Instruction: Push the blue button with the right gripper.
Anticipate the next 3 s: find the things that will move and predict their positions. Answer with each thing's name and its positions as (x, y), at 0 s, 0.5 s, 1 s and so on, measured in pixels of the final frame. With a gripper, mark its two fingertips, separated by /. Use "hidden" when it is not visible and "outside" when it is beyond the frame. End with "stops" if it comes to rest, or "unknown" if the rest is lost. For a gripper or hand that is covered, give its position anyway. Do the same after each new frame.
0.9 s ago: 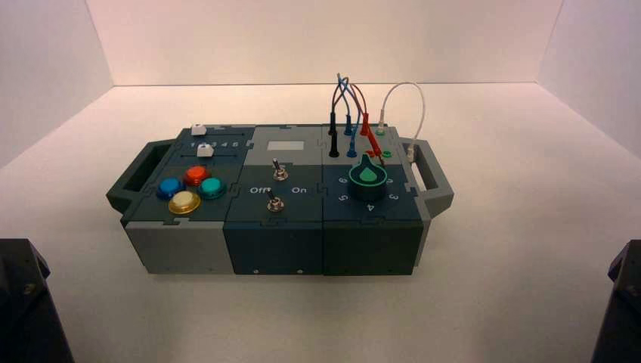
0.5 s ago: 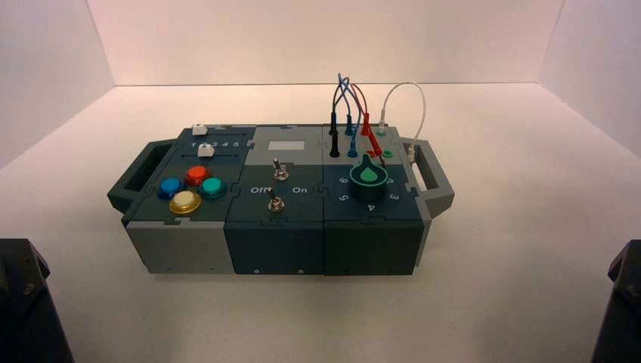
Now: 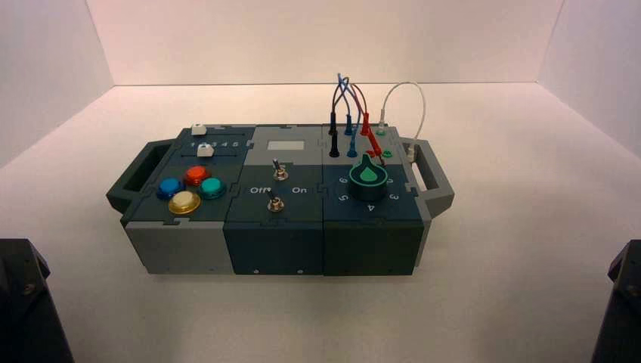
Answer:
robot's left gripper: outside outside (78, 13)/(78, 13) (85, 27)/(86, 27) (46, 22)/(47, 22) (39, 25)/(39, 25) (37, 25)/(37, 25)
robot's right gripper: outside outside (377, 23)/(377, 23) (275, 80)/(275, 80) (207, 133)/(208, 133) (169, 158)/(170, 158) (158, 189)/(158, 189)

